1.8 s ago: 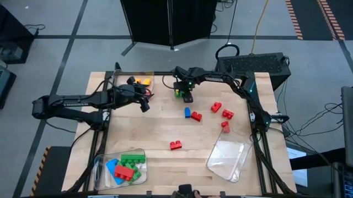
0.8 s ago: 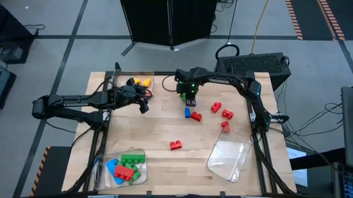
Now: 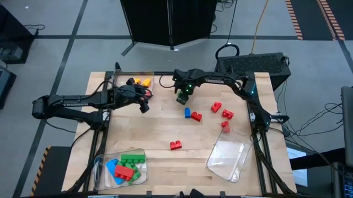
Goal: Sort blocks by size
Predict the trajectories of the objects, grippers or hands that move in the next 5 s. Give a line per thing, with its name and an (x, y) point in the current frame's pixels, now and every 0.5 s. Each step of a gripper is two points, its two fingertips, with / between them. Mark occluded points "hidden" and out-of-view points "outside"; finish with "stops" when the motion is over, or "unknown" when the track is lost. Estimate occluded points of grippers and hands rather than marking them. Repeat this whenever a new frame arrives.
green block: (183, 96) (183, 95) (188, 96) (199, 101) (206, 104) hidden hidden hidden hidden (238, 164) (240, 165)
clear plastic container: (229, 155) (229, 155) (229, 155) (229, 155) (229, 155) (229, 155) (229, 155) (233, 157) (238, 161) (239, 162) (240, 163)
robot's right gripper: (183, 99)/(186, 94) (187, 97)/(188, 94) (193, 100)/(194, 97) (200, 104)/(201, 100) (215, 114)/(217, 110) (224, 139)/(226, 135) (231, 157)/(233, 153) (239, 164)/(242, 159) (248, 169)/(251, 164) (244, 172)/(249, 165) (220, 159)/(223, 152)

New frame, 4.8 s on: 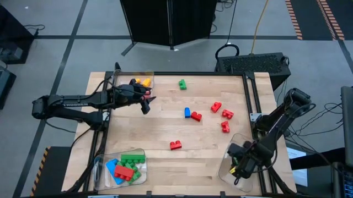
green block: (238, 164) (242, 166) (246, 167) stops
clear plastic container: (239, 162) (242, 164) (245, 166) stops
robot's right gripper: (233, 167)/(238, 159) (215, 150)/(218, 144) (221, 159)/(223, 154) (225, 164)/(227, 158) (221, 131)/(224, 126) (211, 109)/(216, 105) (209, 102)/(215, 100) (211, 108)/(218, 107) (210, 110)/(218, 109) (213, 110)/(218, 110) (214, 112)/(218, 111)

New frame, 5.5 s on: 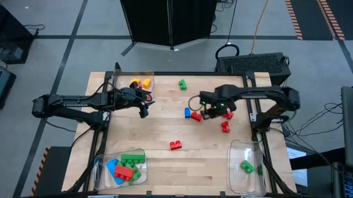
red block: (223, 112) (228, 128) (233, 144) (238, 161) (238, 158) (240, 155) stops
robot's right gripper: (213, 117)/(217, 116) (228, 137)/(231, 134) (240, 159)/(243, 155) (243, 169)/(246, 164) (241, 169)/(245, 163) (237, 149)/(242, 143) (231, 125)/(237, 119) (226, 114)/(230, 108) (225, 113)/(228, 107) (223, 114)/(227, 107) (224, 117)/(229, 109)

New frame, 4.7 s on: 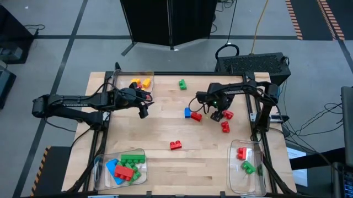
red block: (228, 114) (228, 115) (229, 116) (227, 116) (232, 124) (239, 139) hidden hidden (242, 164) (241, 163) (237, 162)
robot's right gripper: (224, 116)/(229, 108) (224, 117)/(227, 110) (228, 117)/(230, 113) (221, 116)/(224, 112) (227, 123)/(231, 119) (234, 138)/(238, 134) (236, 151)/(240, 147) (234, 162)/(239, 157) (234, 162)/(239, 157) (237, 162)/(241, 157) (235, 162)/(243, 153)

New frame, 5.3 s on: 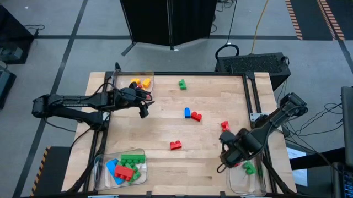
red block: (225, 127) hidden (225, 127) (225, 127) (224, 127) (223, 127) (215, 130) hidden (212, 130) stops
robot's right gripper: (226, 152)/(234, 143) (215, 127)/(224, 120) (221, 126)/(230, 121) (220, 127)/(230, 123) (219, 128)/(228, 125) (221, 127)/(225, 126) (214, 130)/(218, 128) (216, 130)/(220, 127) (208, 129)/(216, 124) (206, 130)/(215, 125) (209, 131)/(216, 127)

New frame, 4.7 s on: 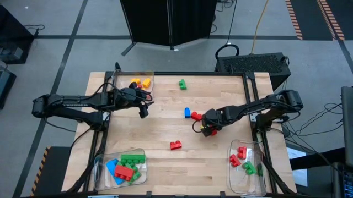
red block: (213, 130) (214, 130) (216, 130) hidden (207, 133) (210, 128) (218, 127) (224, 135) (226, 136) (230, 139) (235, 148)
robot's left gripper: (150, 93)/(154, 102) (150, 93)/(154, 102) (150, 93)/(154, 102) (154, 94)/(158, 102) (166, 97)/(169, 105) (168, 100)/(170, 108) (168, 105)/(170, 115) (170, 110)/(171, 119) stops
robot's right gripper: (207, 131)/(216, 126) (211, 131)/(217, 128) (210, 130)/(215, 128) (204, 133)/(209, 130) (203, 133)/(206, 129) (204, 130)/(208, 126) (214, 130)/(217, 125) (220, 138)/(222, 133) (226, 143)/(228, 138) (225, 141)/(227, 136) (234, 156)/(235, 150)

